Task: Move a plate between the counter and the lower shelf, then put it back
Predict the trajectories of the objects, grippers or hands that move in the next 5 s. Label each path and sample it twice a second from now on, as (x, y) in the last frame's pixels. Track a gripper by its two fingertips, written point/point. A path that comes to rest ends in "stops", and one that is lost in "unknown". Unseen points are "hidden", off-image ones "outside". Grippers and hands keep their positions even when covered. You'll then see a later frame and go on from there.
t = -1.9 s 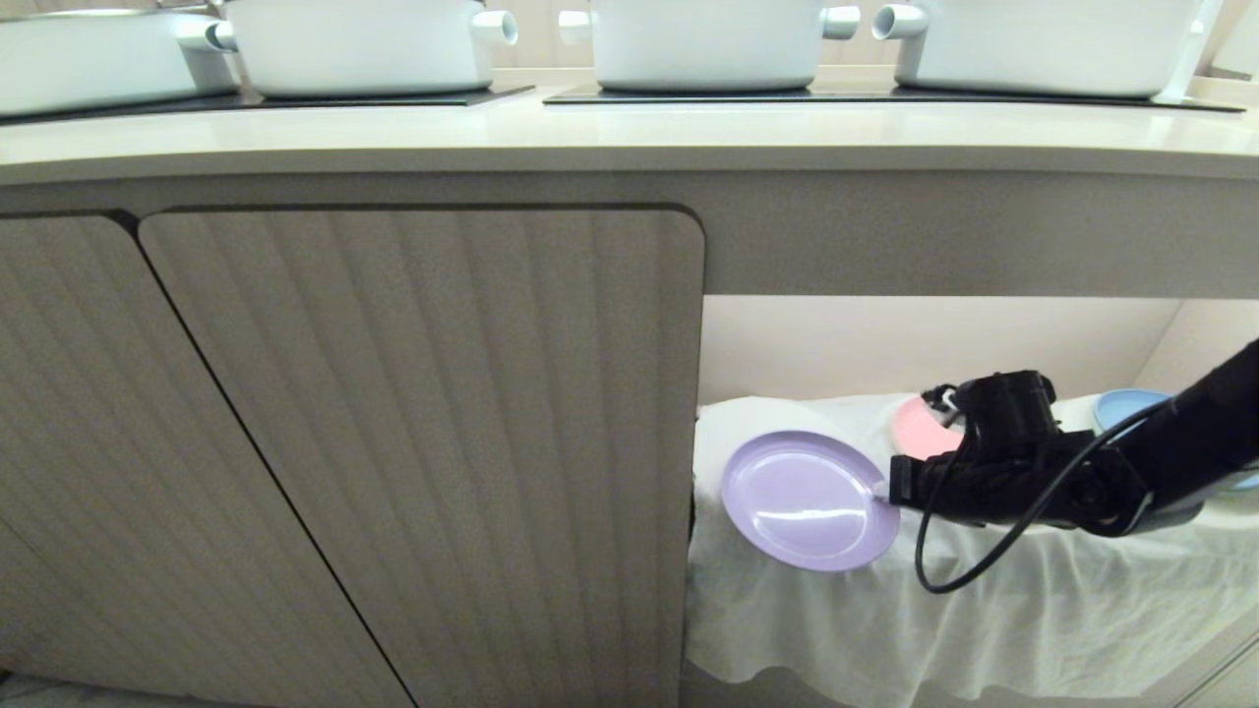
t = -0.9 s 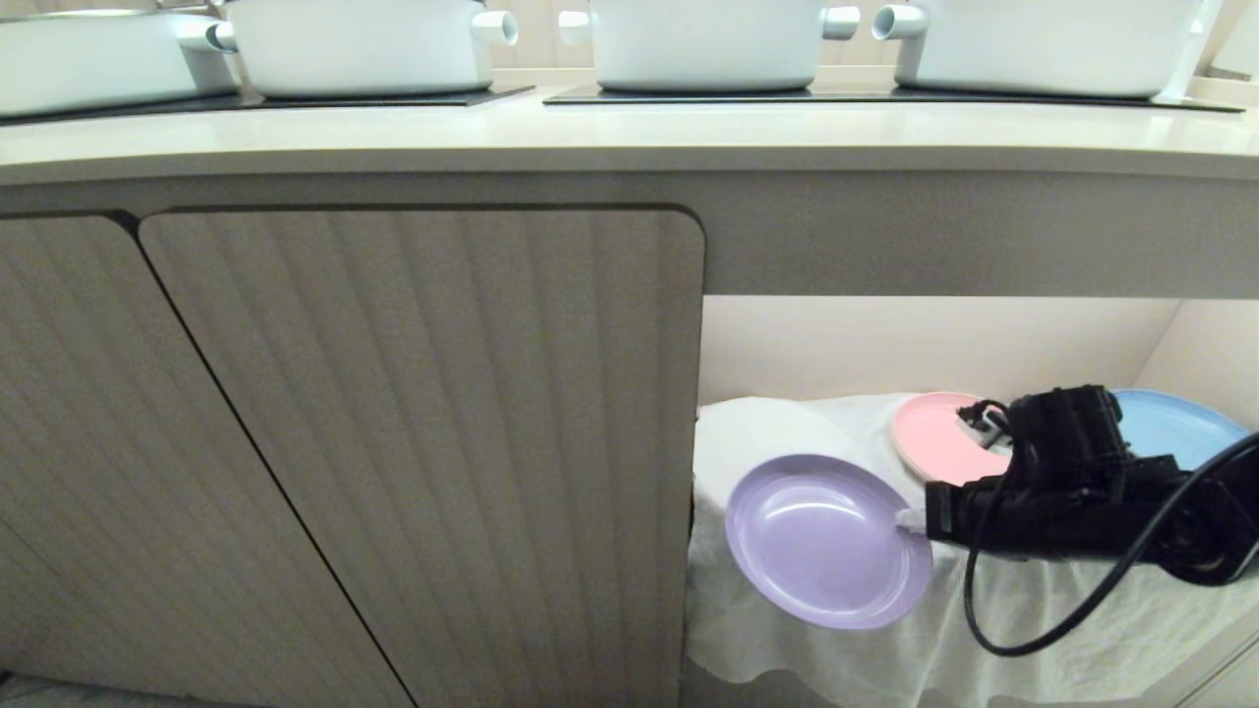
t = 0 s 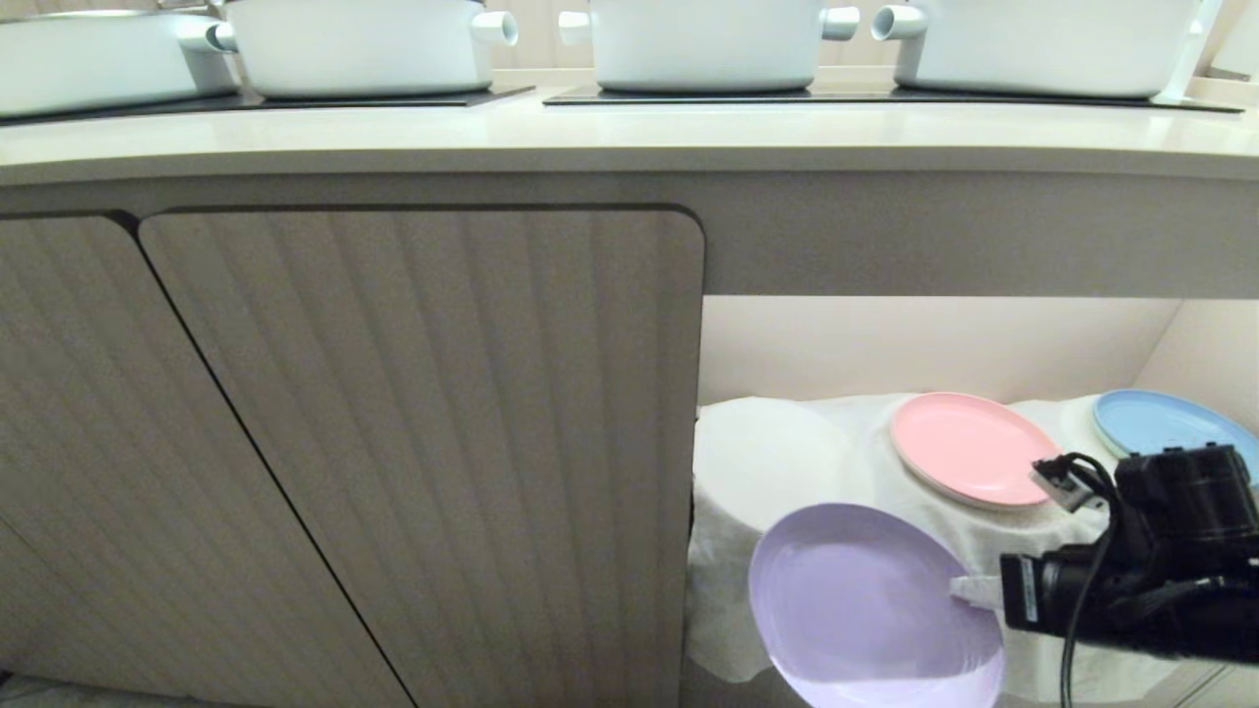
purple plate: (875, 616) (906, 657) (921, 680) (926, 688) (926, 688) (928, 695) (930, 693) (932, 689) (930, 675) (939, 690) (940, 690)
robot's right gripper: (956, 594)/(961, 595) (993, 643)/(998, 644) (1018, 674)/(1023, 675) (1025, 684)/(1030, 685) (1026, 685)/(1031, 686) (1029, 692)/(1034, 693) (1032, 698)/(1038, 699) (1033, 698)/(1038, 700) (1032, 680)/(1037, 682) (1047, 699)/(1052, 701) (1048, 699)/(1053, 701)

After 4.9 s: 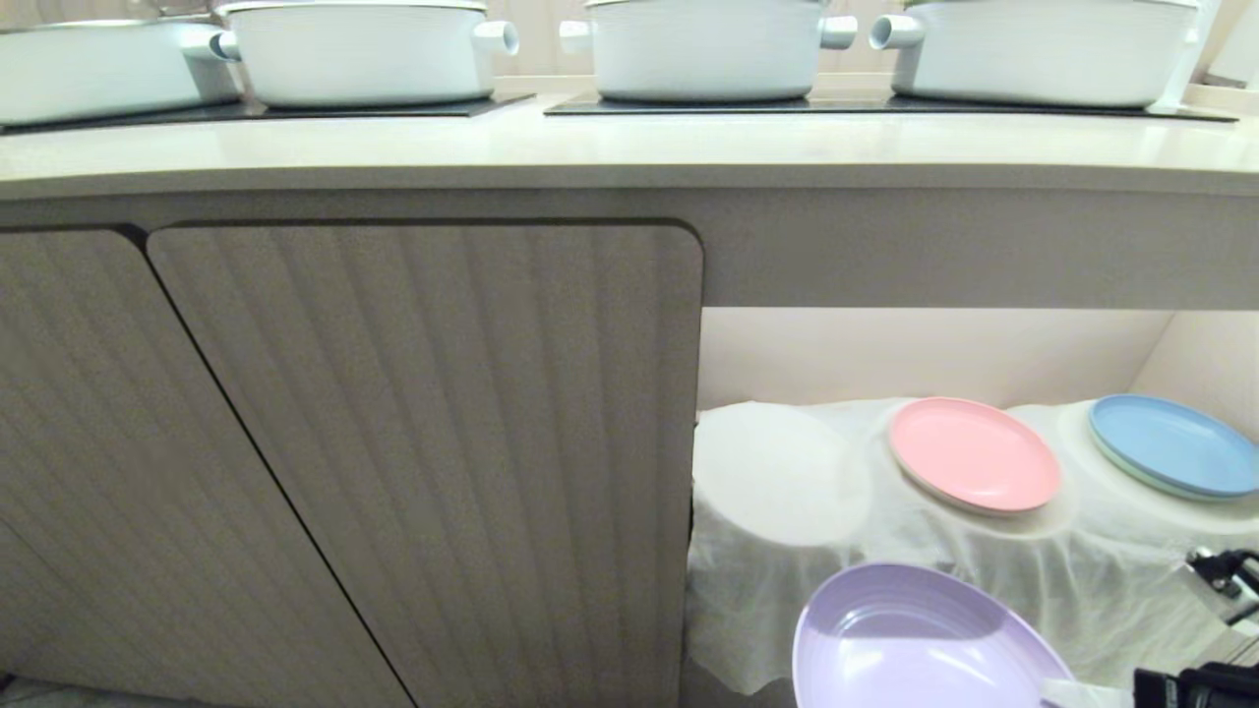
purple plate: (940, 690) (940, 688) (940, 685) (938, 694) (936, 689) (935, 678) (931, 663) (932, 665) (936, 677) (940, 686) (940, 688)
robot's right gripper: (1047, 698)/(1053, 700) (1048, 697)/(1053, 699) (1047, 693)/(1052, 694) (1047, 701)/(1053, 702) (1047, 700)/(1052, 701) (1043, 684)/(1048, 685) (1038, 666)/(1043, 667) (1039, 668)/(1044, 669) (1044, 683)/(1050, 684) (1048, 694)/(1053, 695) (1049, 696)/(1054, 697)

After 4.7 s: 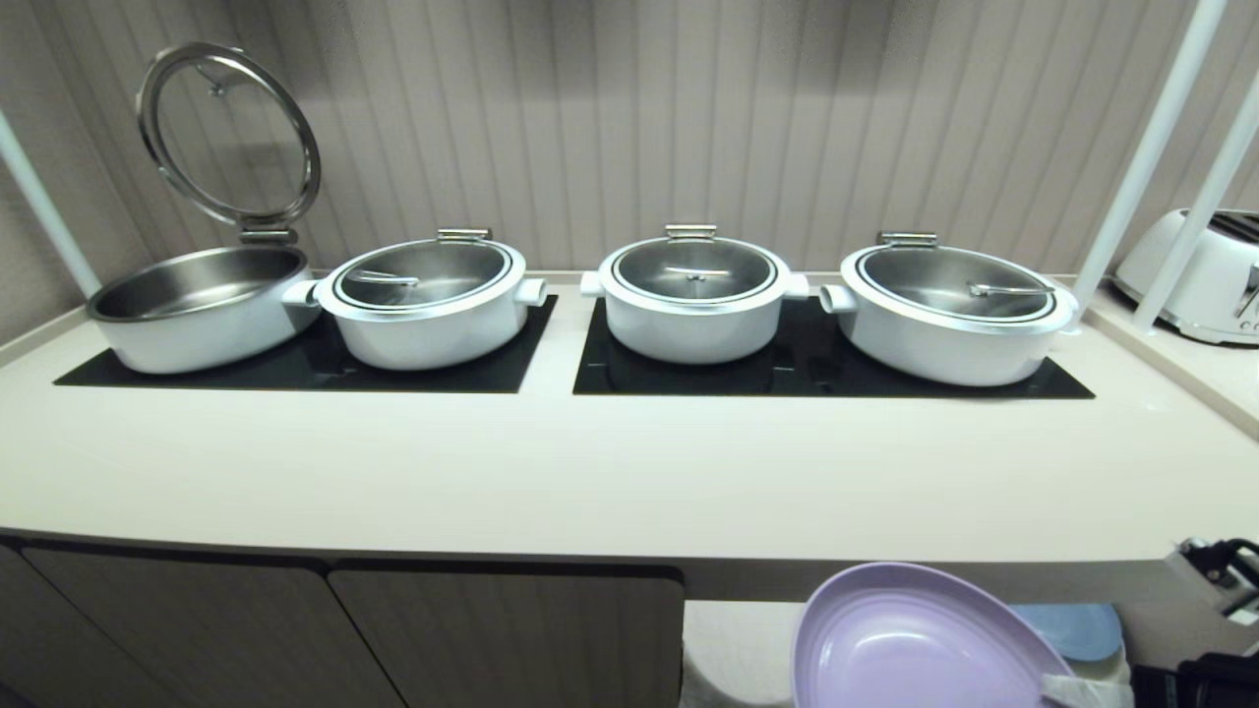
purple plate: (940, 686) (939, 689) (938, 691) (938, 692) (938, 692) (938, 695) (939, 695) (940, 693) (928, 637) (879, 557) (832, 492)
robot's right gripper: (1048, 694)/(1053, 695) (1048, 696)/(1054, 697) (1049, 698)/(1054, 699) (1049, 700)/(1055, 701) (1050, 700)/(1055, 702) (1050, 702)/(1055, 703) (1050, 703)/(1056, 705) (1051, 704)/(1056, 705) (1027, 641)/(1032, 642) (961, 543)/(966, 544) (902, 487)/(907, 489)

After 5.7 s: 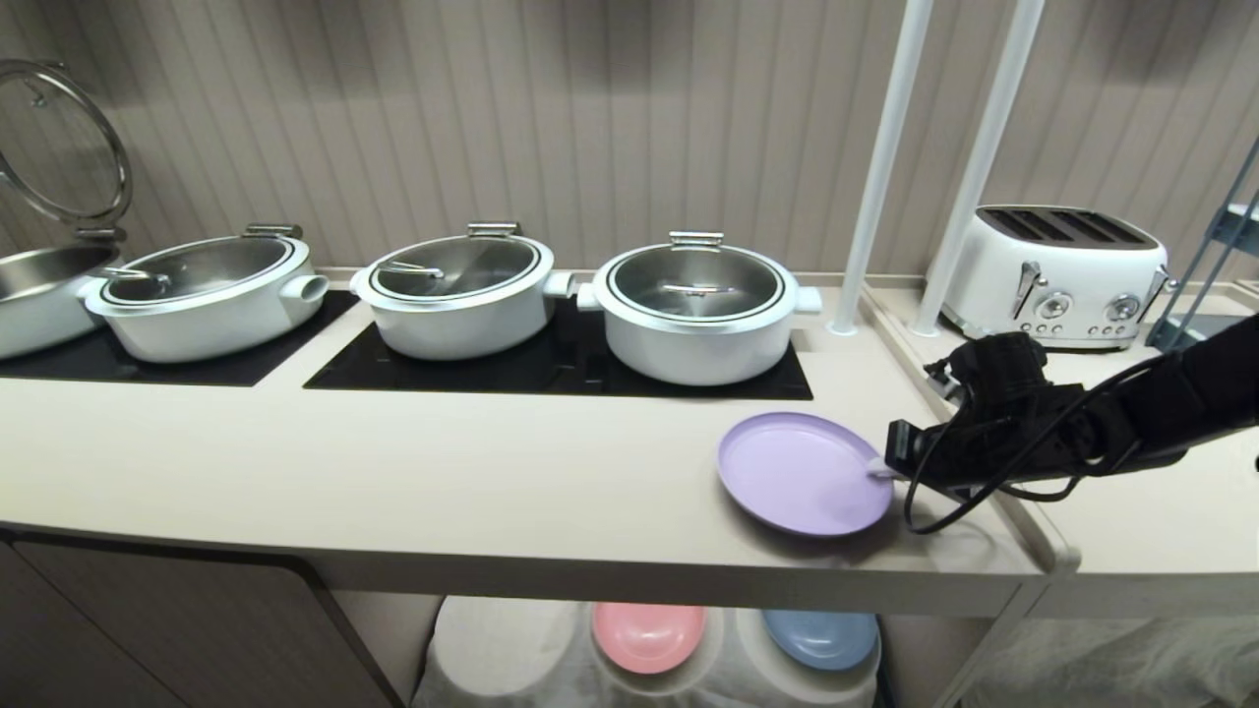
robot's right gripper: (874, 474)/(878, 476) (873, 477)/(877, 480) (874, 478)/(878, 480) (874, 476)/(878, 478) (868, 478)/(883, 484) (852, 460)/(897, 482) (850, 435)/(909, 463) (868, 416)/(934, 447) (933, 430)/(949, 437) (1019, 445)/(1022, 446) (1151, 557)/(1155, 557)

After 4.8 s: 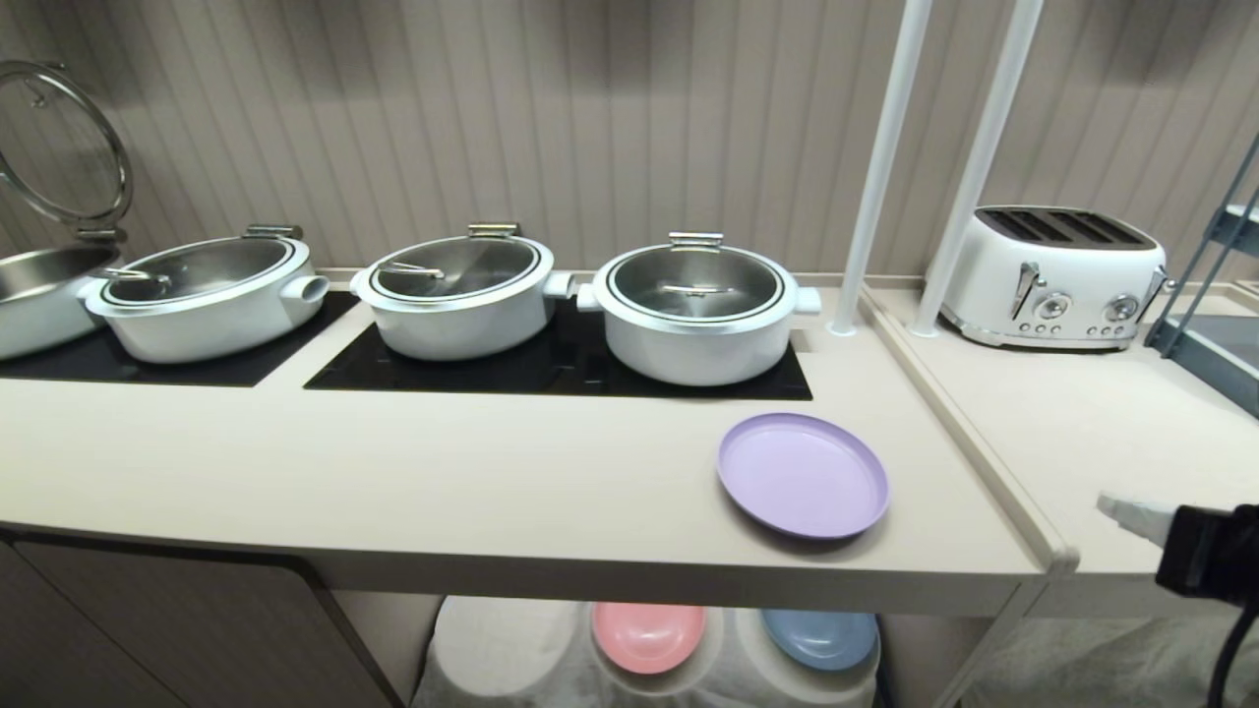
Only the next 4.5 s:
robot's right gripper: (1104, 510)/(1107, 510) (1199, 625)/(1204, 625) outside outside outside outside outside stops

